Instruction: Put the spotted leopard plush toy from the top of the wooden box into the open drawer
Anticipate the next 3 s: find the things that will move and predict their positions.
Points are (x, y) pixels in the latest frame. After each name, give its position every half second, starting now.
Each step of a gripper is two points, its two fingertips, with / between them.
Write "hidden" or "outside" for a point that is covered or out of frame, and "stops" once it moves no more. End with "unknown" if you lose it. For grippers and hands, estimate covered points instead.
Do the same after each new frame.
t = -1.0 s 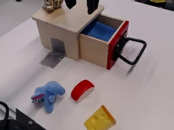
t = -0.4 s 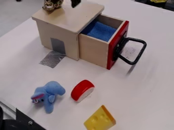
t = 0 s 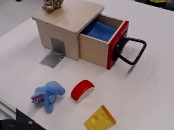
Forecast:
spotted leopard plush toy: (53, 4) (59, 4) (65, 4) (71, 5) (106, 7) (113, 22) (107, 23)
black robot gripper: outside outside outside (61, 8)/(73, 14) (96, 14)/(107, 18) (103, 28)/(115, 33) (97, 28)/(110, 34)

